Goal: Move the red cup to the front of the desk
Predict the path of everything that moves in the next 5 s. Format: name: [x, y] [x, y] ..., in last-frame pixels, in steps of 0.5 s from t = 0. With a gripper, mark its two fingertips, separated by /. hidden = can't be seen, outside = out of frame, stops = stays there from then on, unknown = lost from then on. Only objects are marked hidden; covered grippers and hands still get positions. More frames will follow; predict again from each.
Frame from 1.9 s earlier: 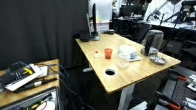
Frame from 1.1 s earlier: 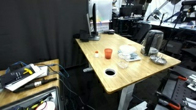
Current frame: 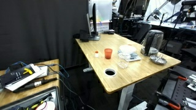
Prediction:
gripper: [127, 18]/[120, 22] [119, 22]/[112, 26] [120, 25]/[112, 28] [118, 34]/[109, 37] [117, 34]/[109, 37] [117, 36]/[109, 38] [115, 43]/[107, 45] [115, 45]/[107, 47] [116, 48]/[108, 50] [114, 51]/[108, 53] [113, 53]/[111, 54]

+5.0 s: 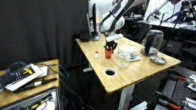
red plastic cup: [108, 53] [107, 52] [106, 50] [106, 49] [109, 52] [112, 55] [116, 59] [119, 62] [123, 65] [125, 69] [123, 70]
gripper: [113, 53]/[111, 54] [110, 51]/[110, 52] [110, 50]/[109, 50] [110, 48]/[109, 48] [112, 51]/[111, 51] [116, 57]/[116, 57] [119, 58]/[118, 58] [119, 58]/[118, 59] [124, 63]/[124, 63] [129, 68]/[129, 69] [127, 68]/[125, 69]

